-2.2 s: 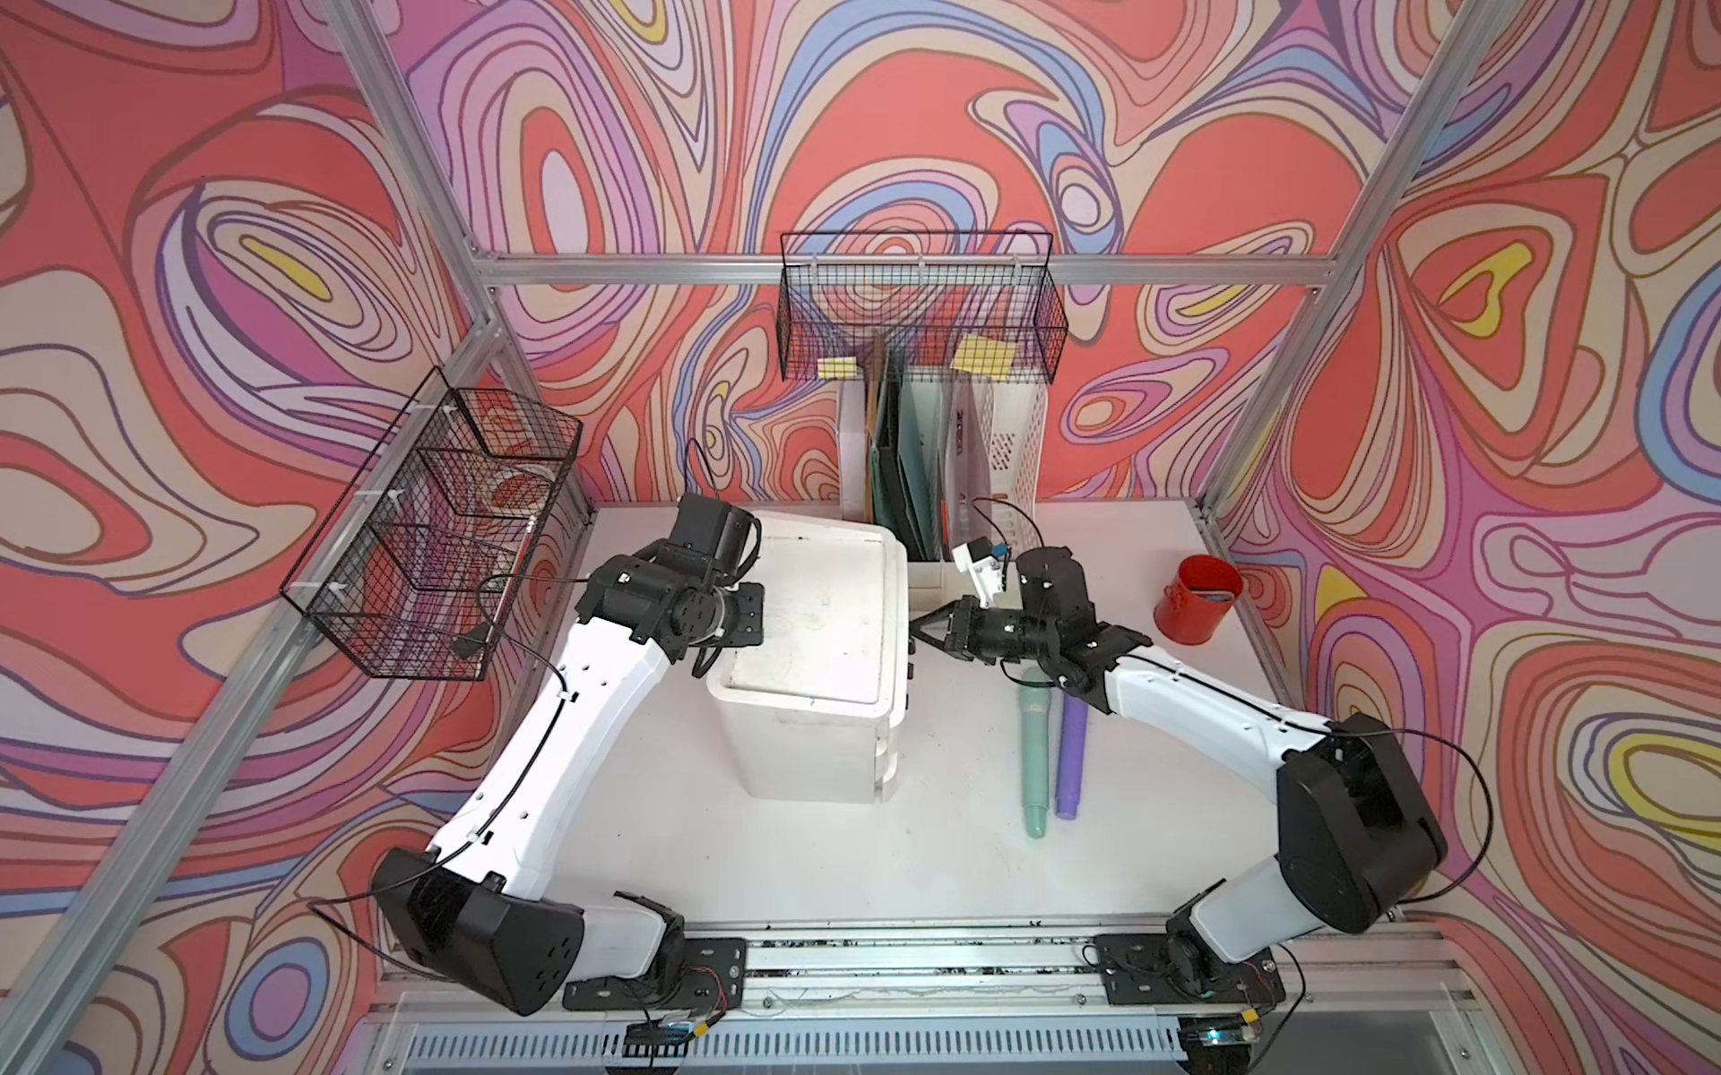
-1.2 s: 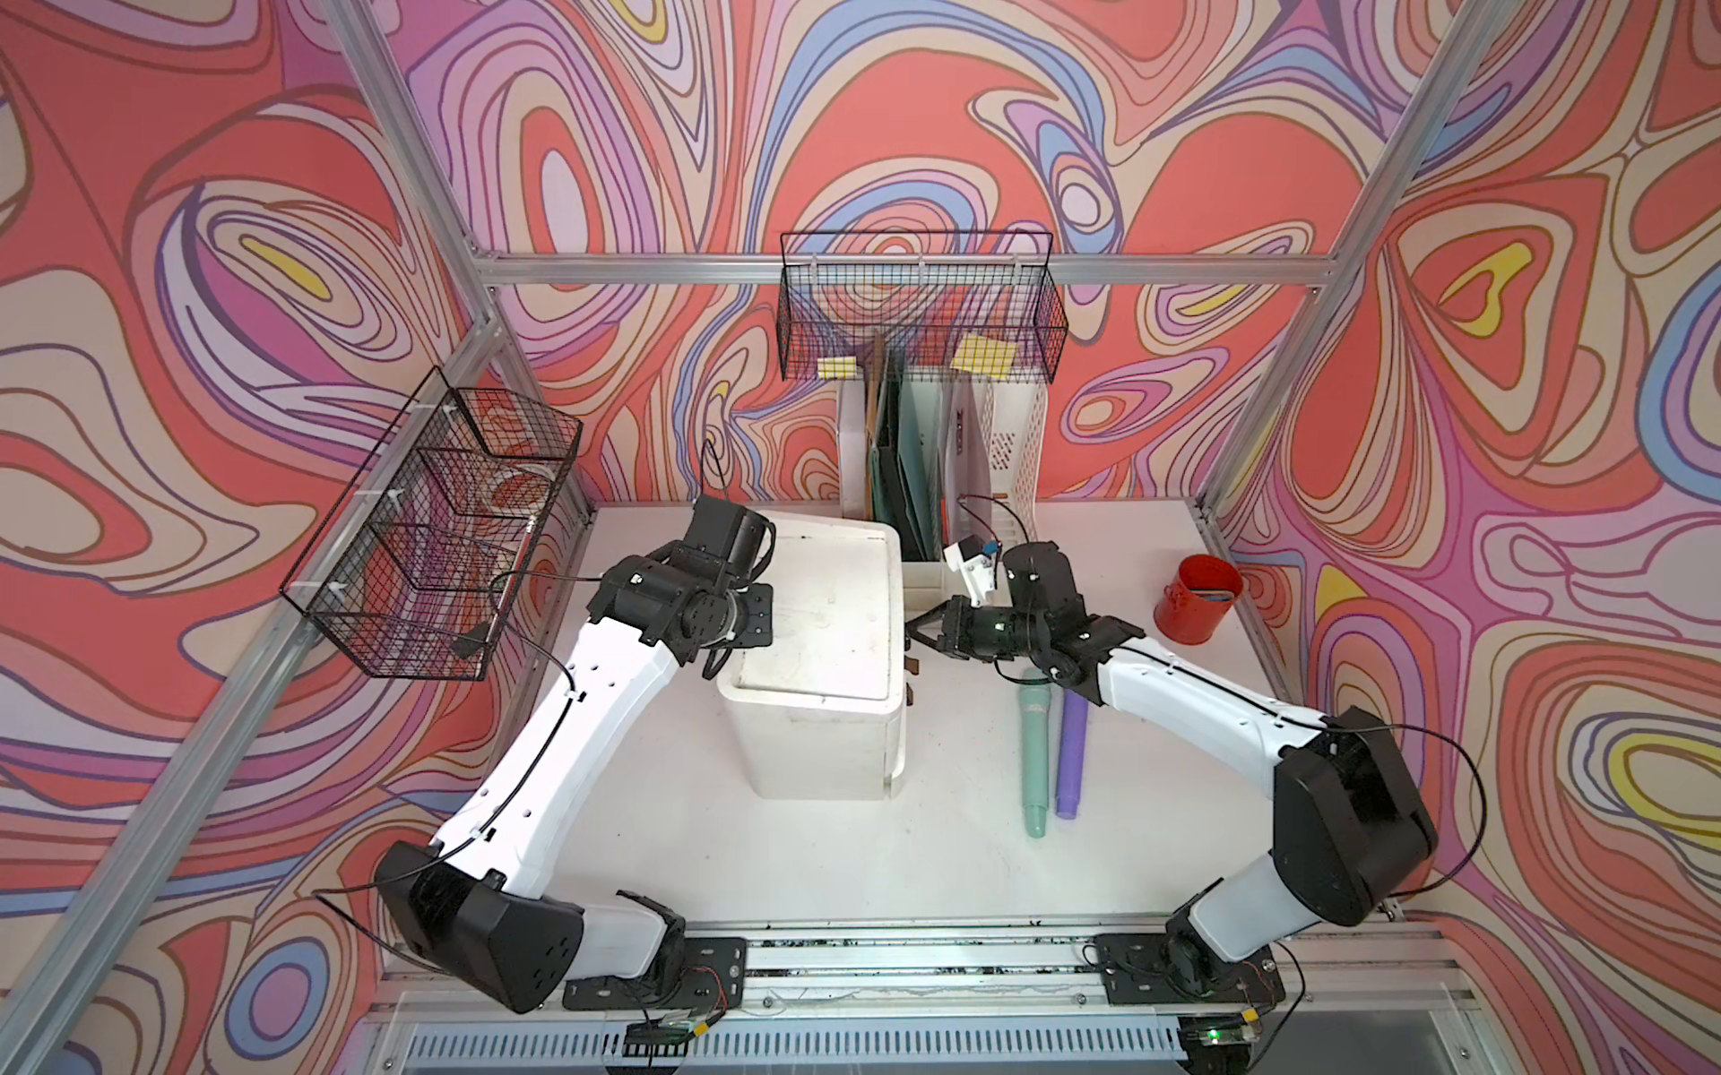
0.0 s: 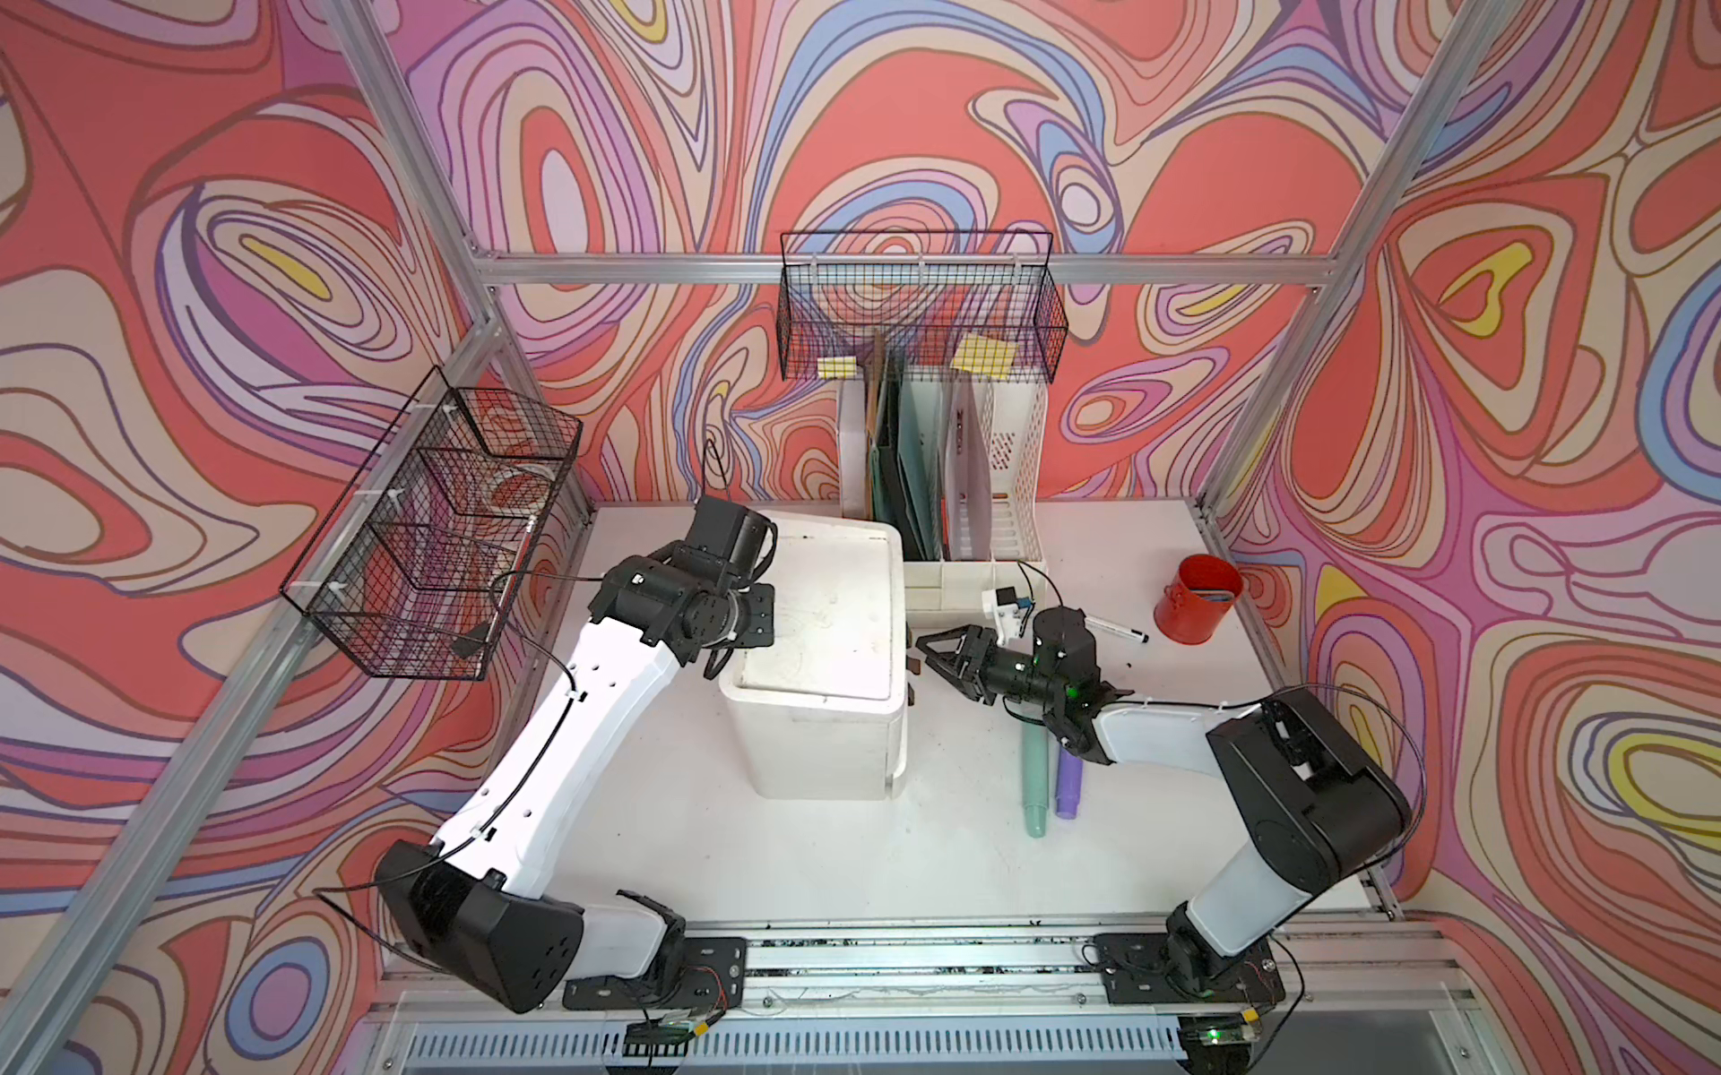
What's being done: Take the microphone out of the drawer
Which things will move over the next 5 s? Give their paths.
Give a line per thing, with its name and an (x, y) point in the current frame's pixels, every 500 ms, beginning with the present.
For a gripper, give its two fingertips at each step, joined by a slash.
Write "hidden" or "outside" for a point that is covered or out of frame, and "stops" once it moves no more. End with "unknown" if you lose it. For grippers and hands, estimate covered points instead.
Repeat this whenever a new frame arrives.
white plastic drawer: (834, 664) (834, 664) (834, 664) (843, 664) (873, 664) (912, 664) (937, 664) stops
orange microphone: hidden hidden hidden hidden (890, 669) (924, 668) (946, 666) stops
right gripper: (917, 650)/(917, 637) (909, 662)/(909, 650) (906, 666)/(906, 658) (916, 666)/(916, 658) (945, 665)/(945, 657) (983, 666)/(983, 658) (1005, 673)/(1005, 661) (1005, 657)/(1005, 640) (990, 631)/(990, 613) (954, 646)/(959, 631) (938, 654)/(955, 643)

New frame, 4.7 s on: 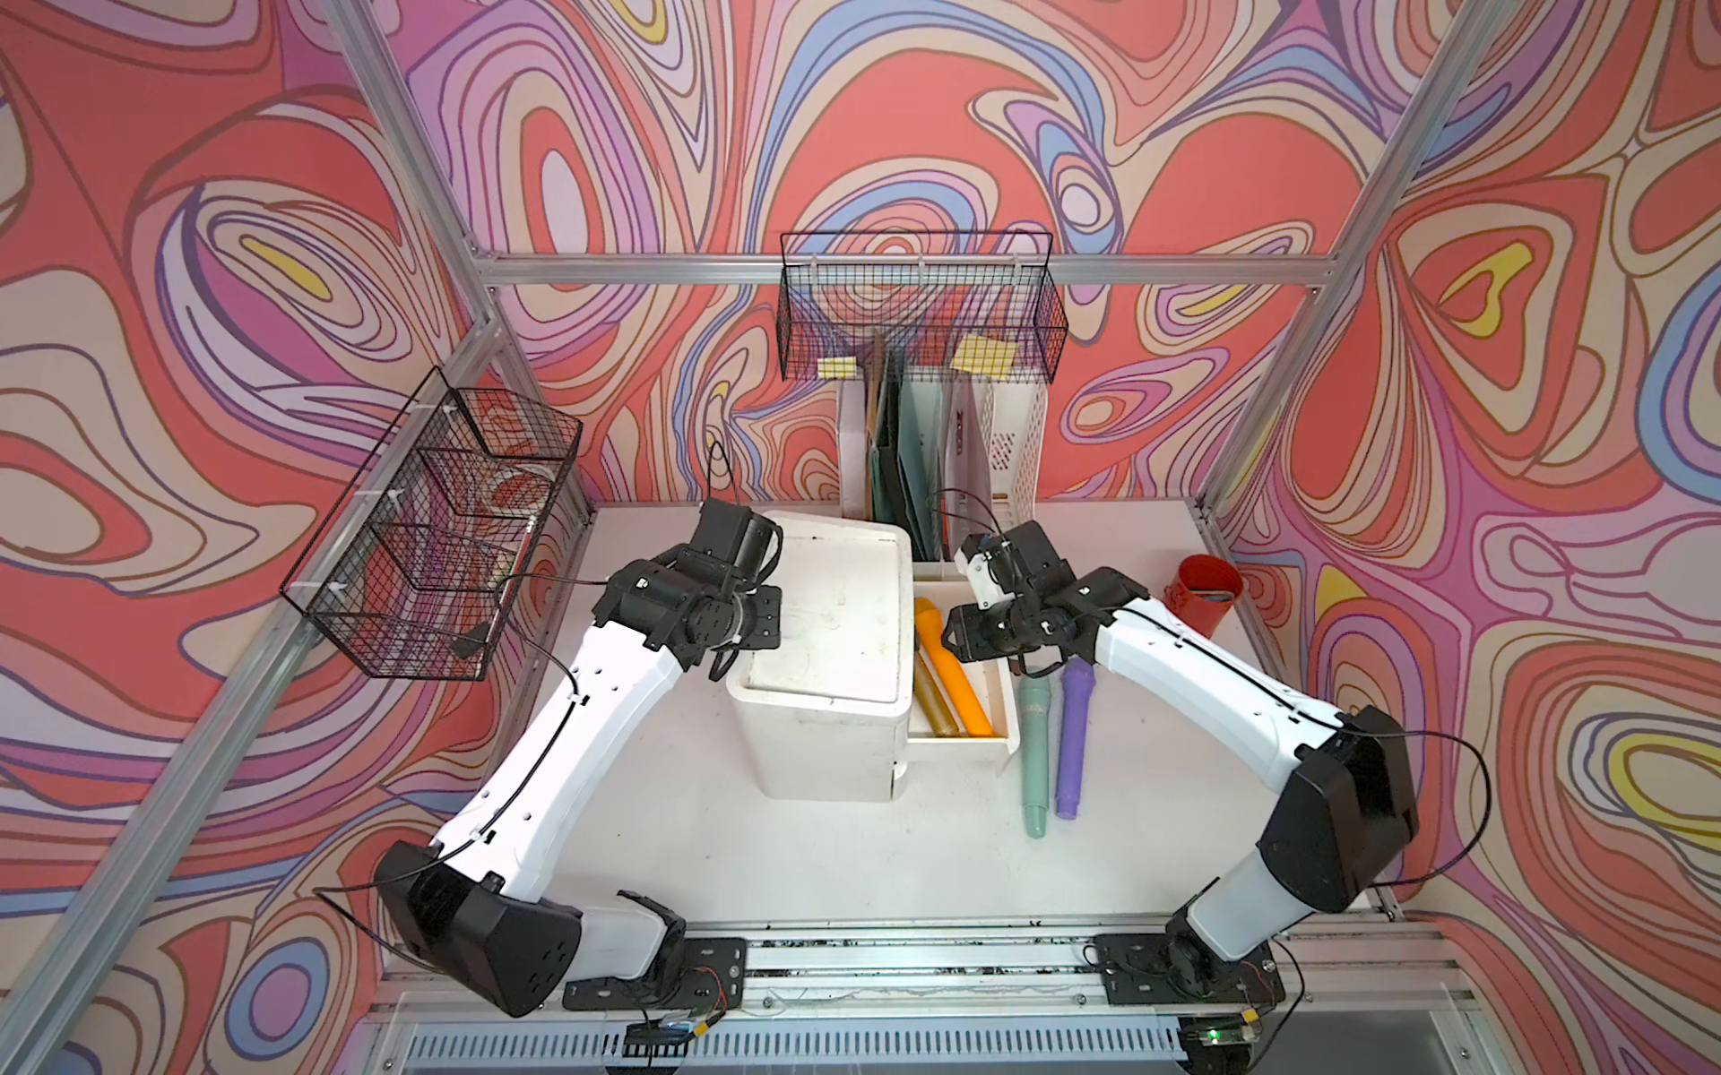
orange microphone: (949, 666) (949, 666) (949, 666) (949, 666) (955, 653) (974, 623) (1028, 642) (1082, 690) (1116, 736) (1110, 742) (1104, 747)
right gripper: (947, 648)/(957, 634) (933, 657)/(953, 648) (928, 665)/(952, 657) (929, 666)/(950, 658) (938, 651)/(958, 645) (961, 628)/(984, 625) (1013, 648)/(1037, 645) (1065, 687)/(1090, 687) (1102, 723)/(1126, 726) stops

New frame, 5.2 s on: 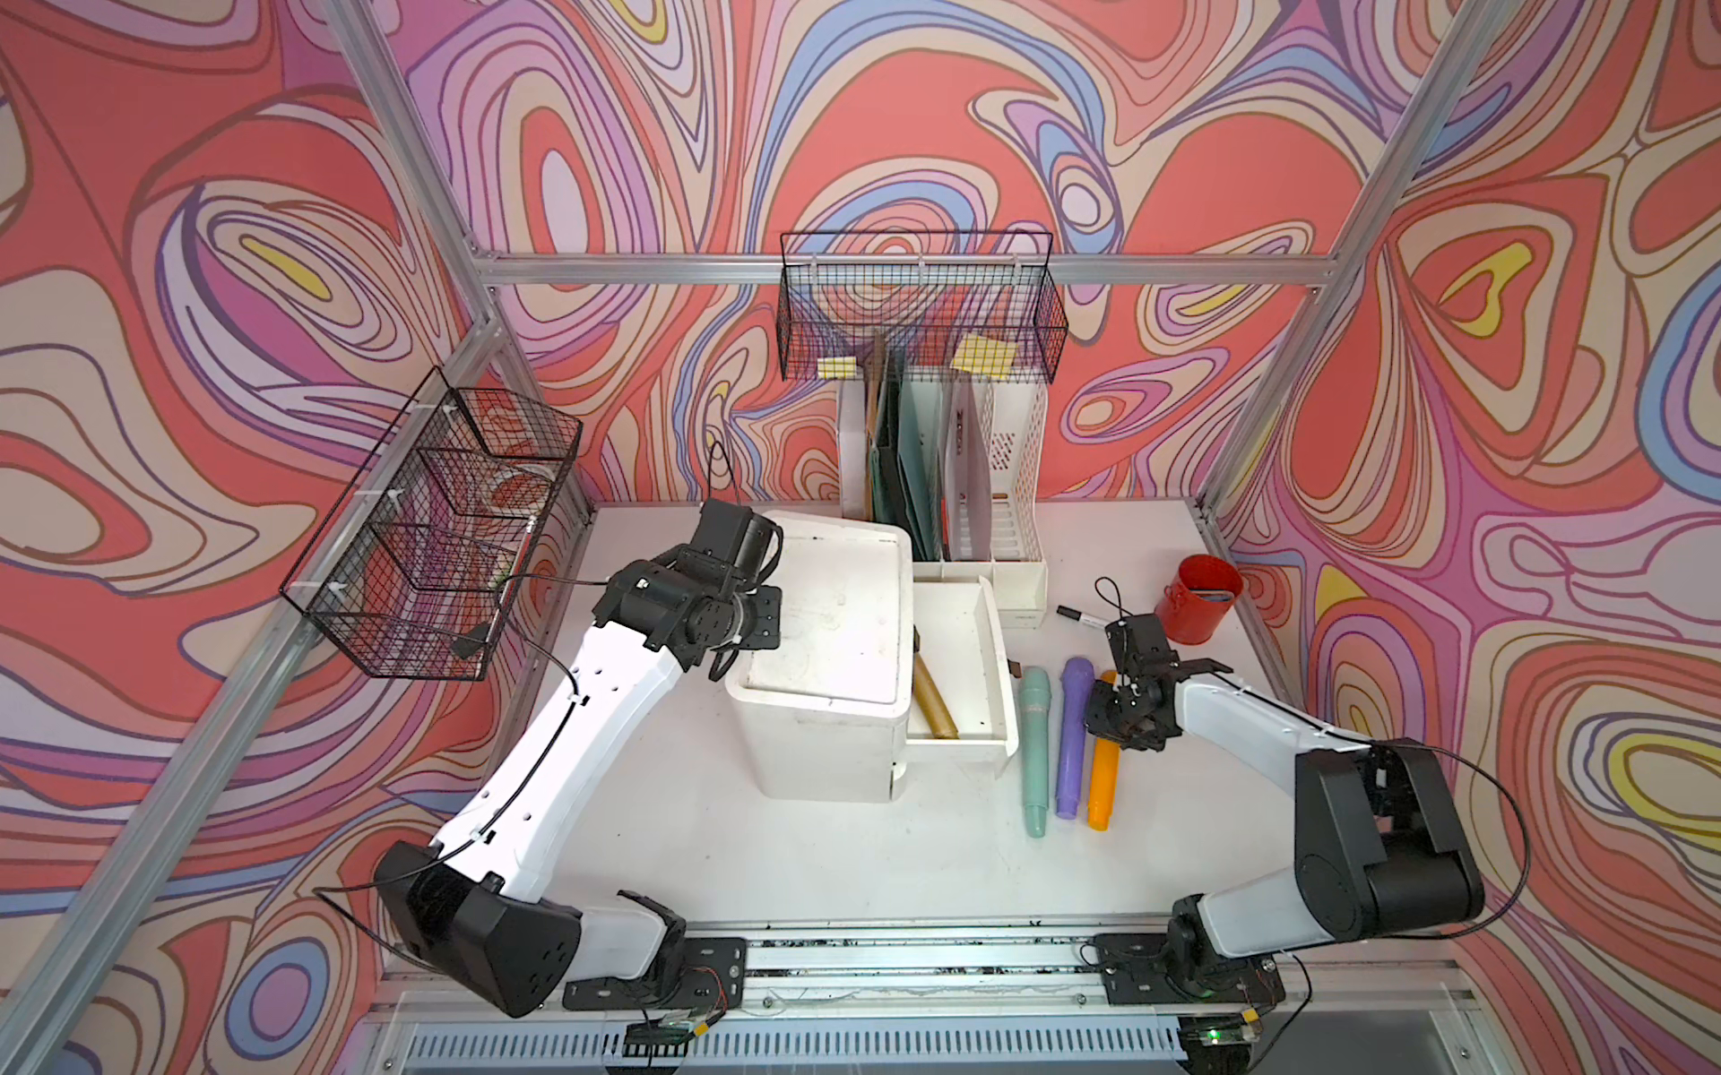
right gripper: (1092, 731)/(1116, 734) (1088, 729)/(1119, 734) (1081, 695)/(1107, 693) (1073, 640)/(1084, 626) (1022, 633)/(1029, 619) (963, 656)/(965, 640) (932, 681)/(944, 666) (920, 696)/(941, 685) (924, 697)/(946, 689) stops

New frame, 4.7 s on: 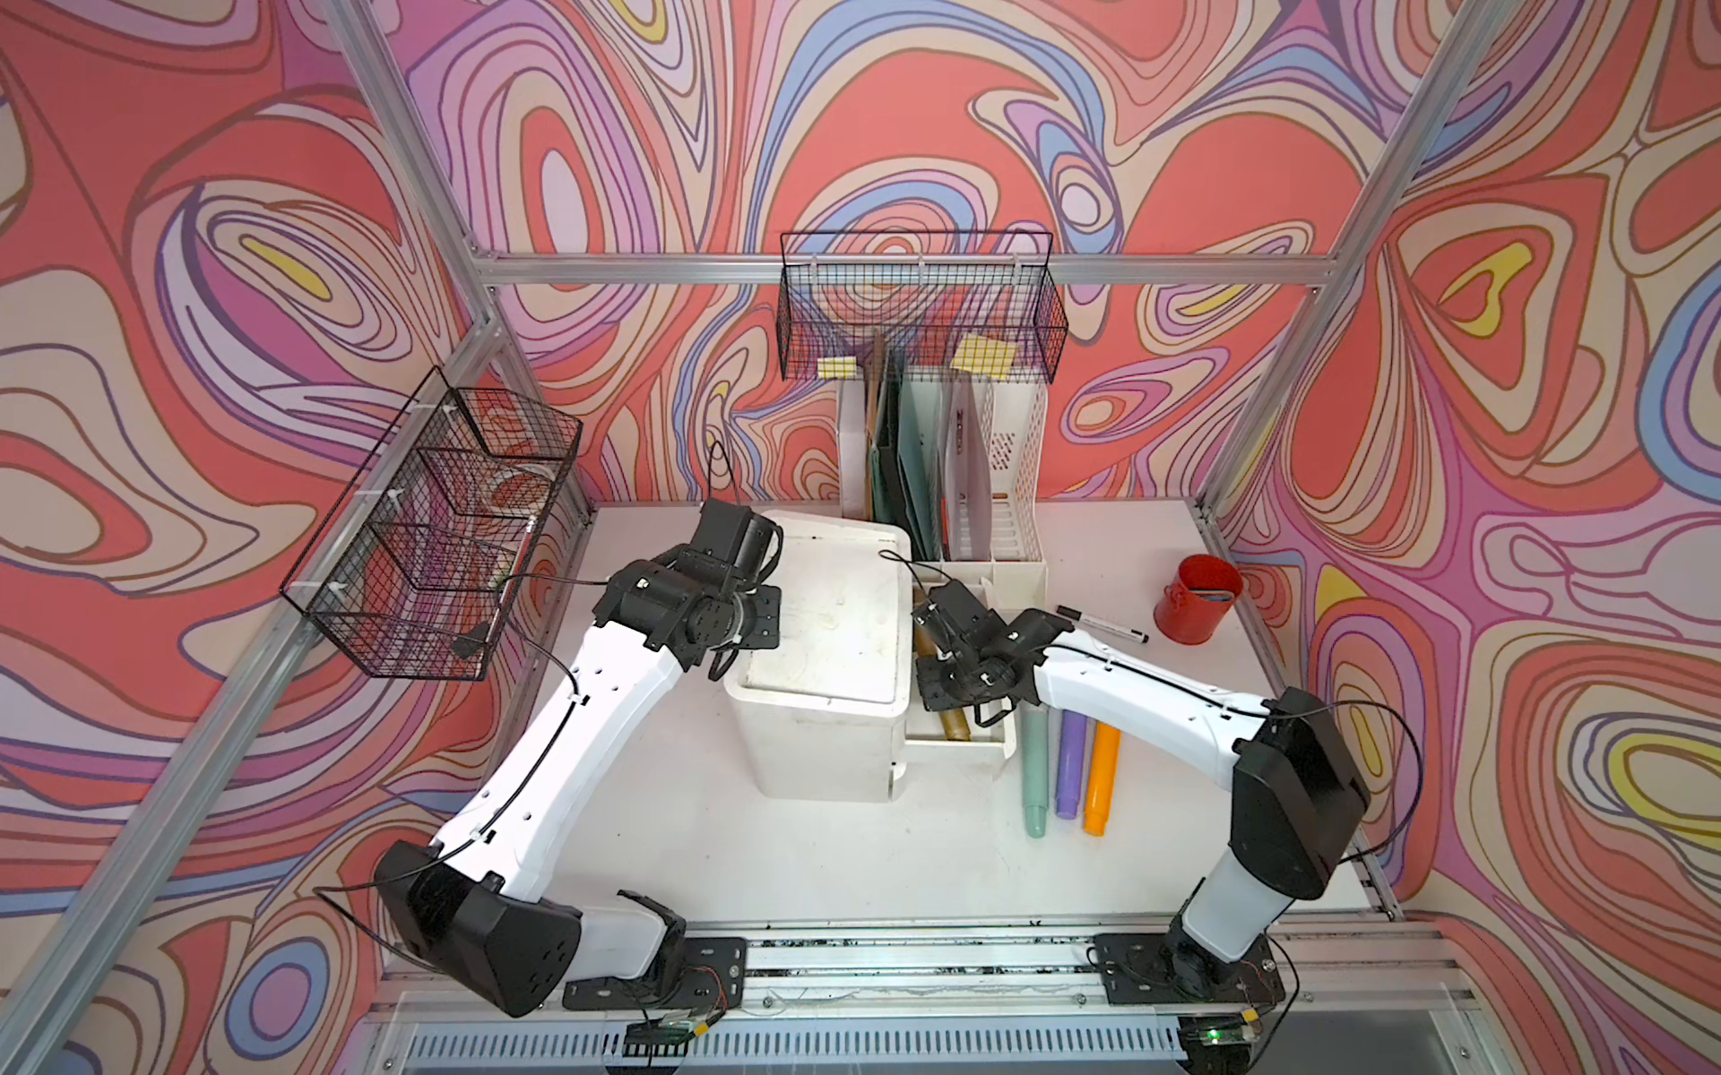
gold microphone: (936, 669) (952, 651) (978, 624) (1074, 619) (1129, 672) (1152, 713) (1154, 728) (1147, 731) stops
right gripper: (930, 699)/(952, 693) (946, 689)/(967, 684) (970, 668)/(992, 665) (1055, 668)/(1078, 668) (1109, 705)/(1133, 709) (1131, 731)/(1155, 738) (1132, 740)/(1156, 748) (1128, 740)/(1152, 748) (1124, 738)/(1154, 747) (1119, 701)/(1145, 708) (1087, 667)/(1097, 665)

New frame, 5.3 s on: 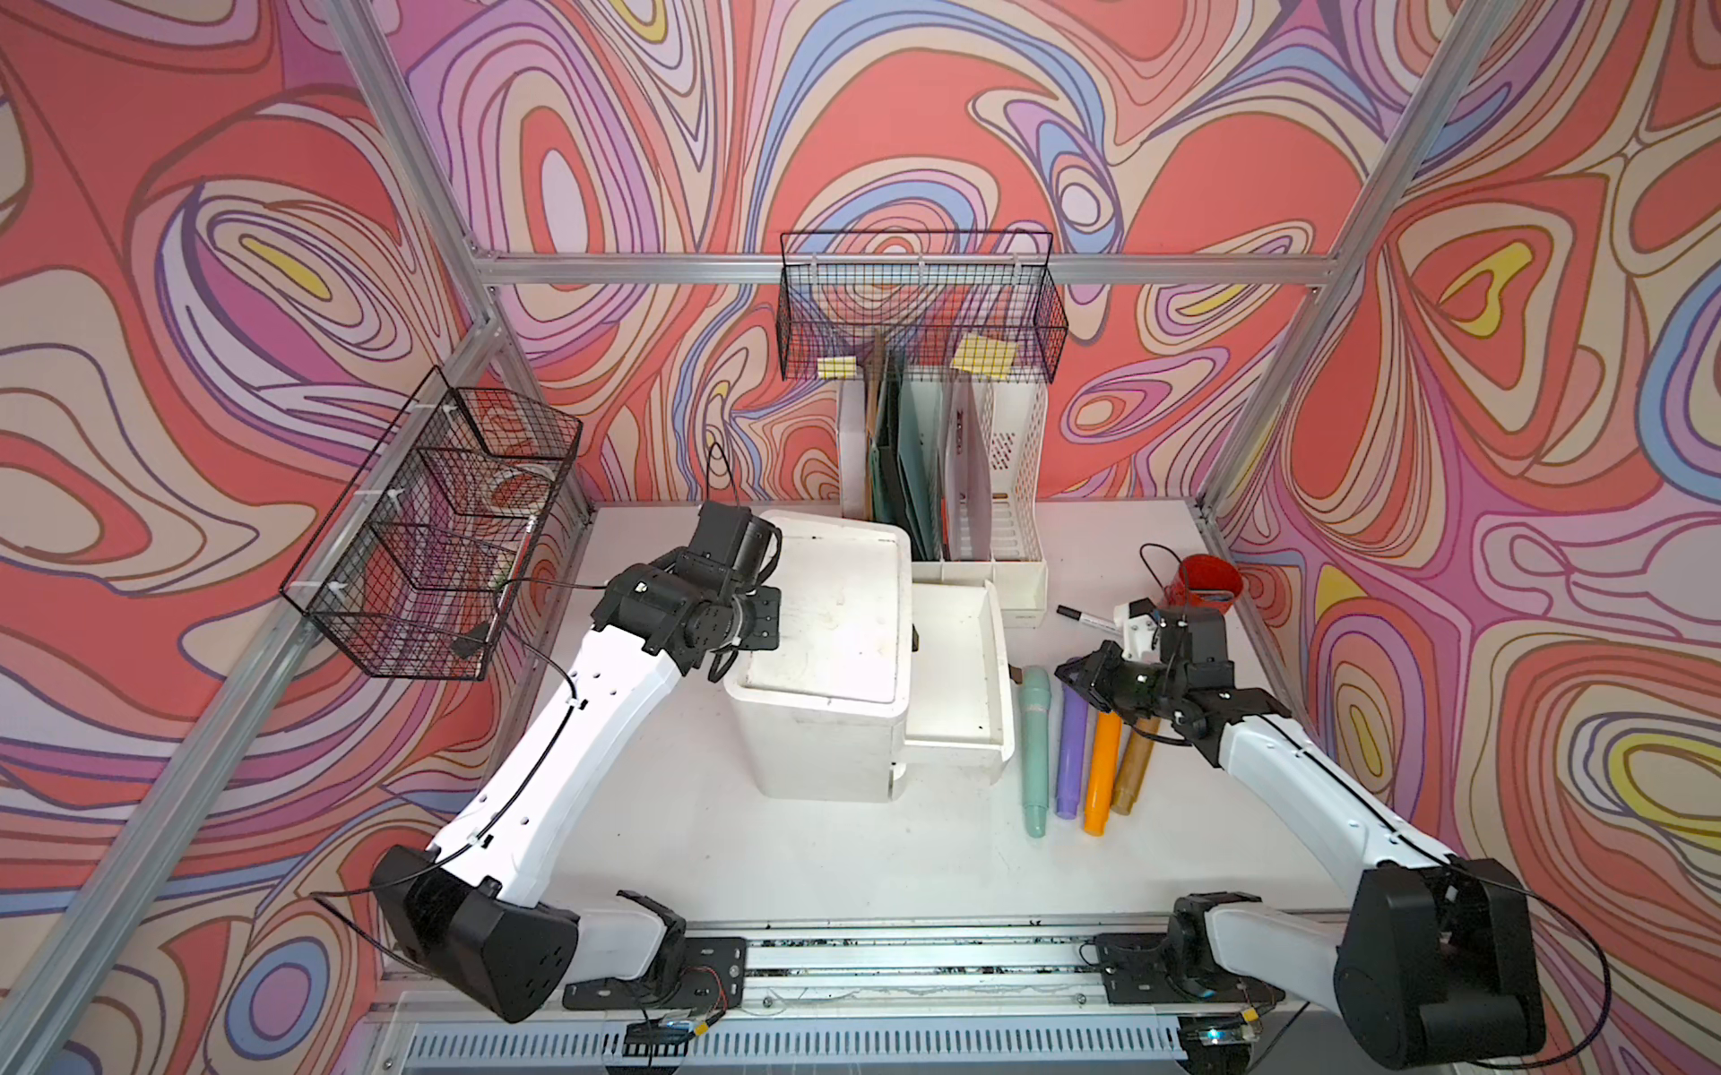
white plastic drawer: (938, 666) (934, 666) (899, 666) (839, 666) stops
right gripper: (1054, 675)/(1057, 666) (1012, 668)/(1012, 660) (971, 661)/(971, 653) (912, 664)/(912, 656) (910, 670)/(910, 662) (927, 688)/(930, 677) (916, 691)/(919, 675) (909, 699)/(912, 680) (909, 701)/(909, 691) (921, 701)/(921, 691) (949, 702)/(949, 692)

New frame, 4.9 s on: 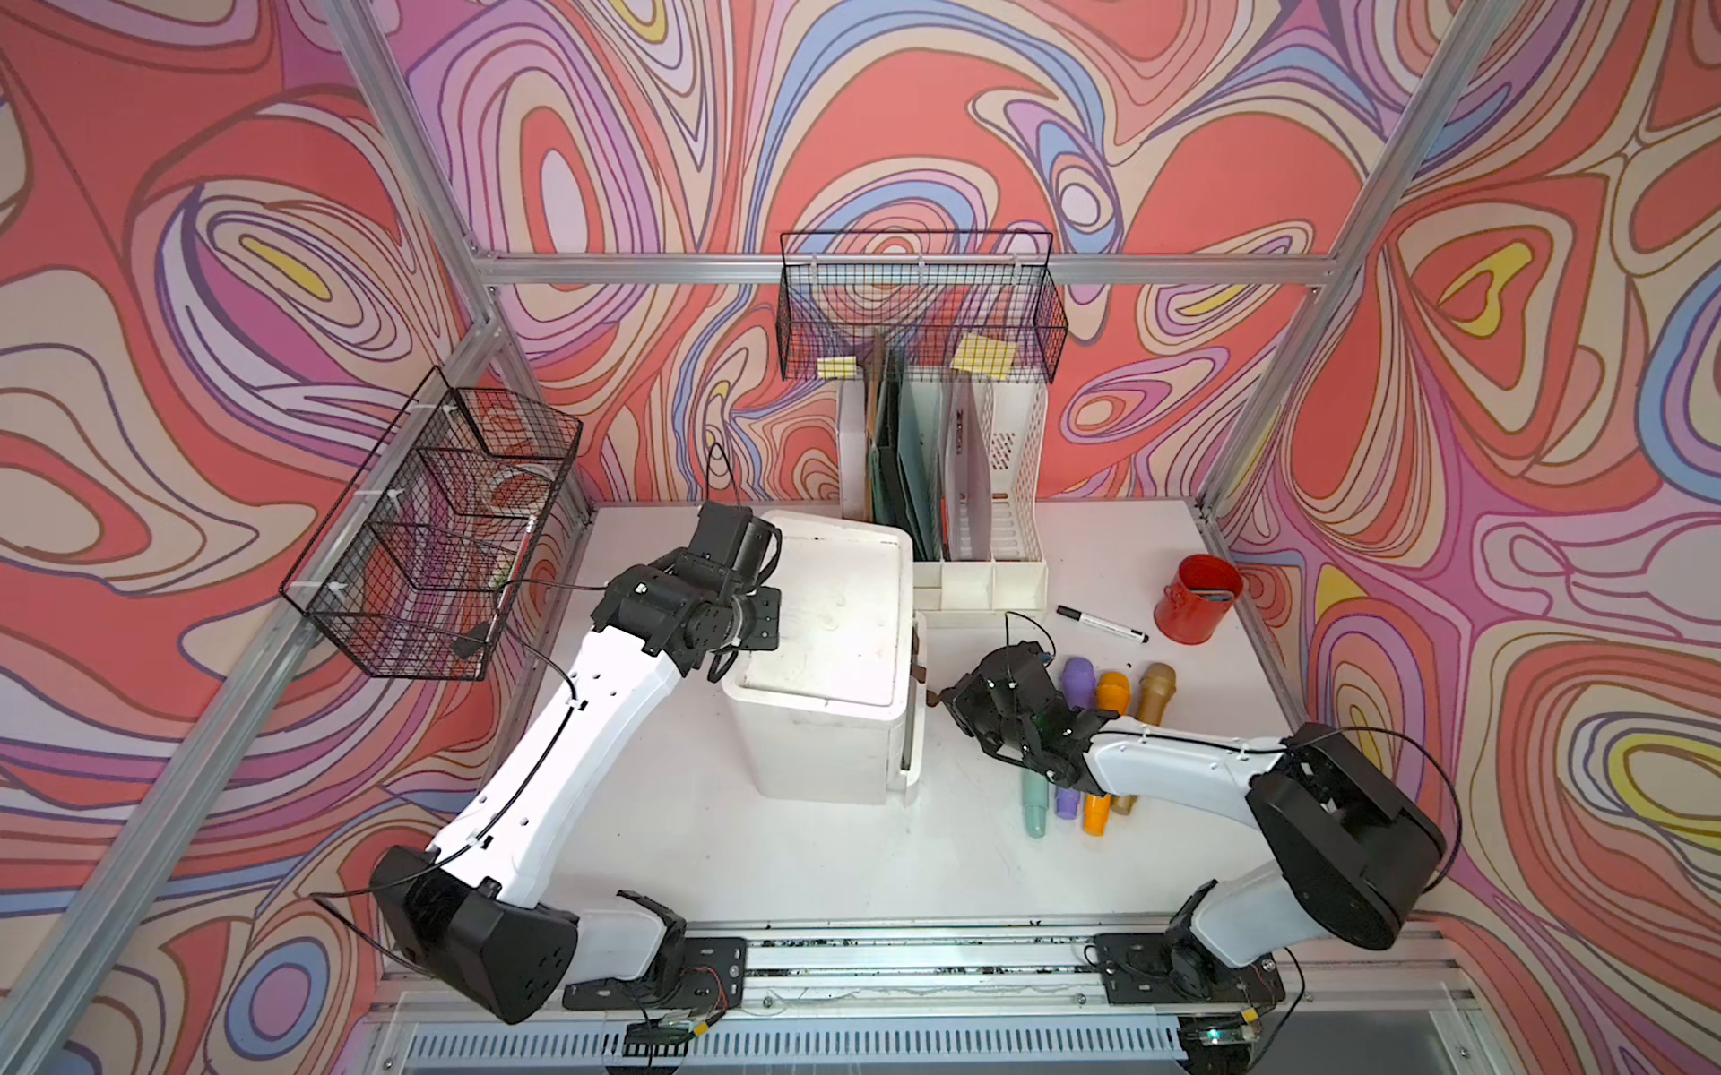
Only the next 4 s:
white plastic drawer: (858, 701) (904, 705) (929, 707) stops
right gripper: (941, 701)/(941, 691) (980, 705)/(980, 696) (996, 688)/(997, 677) (987, 648)/(990, 629) (952, 672)/(963, 659) (931, 690)/(949, 680) stops

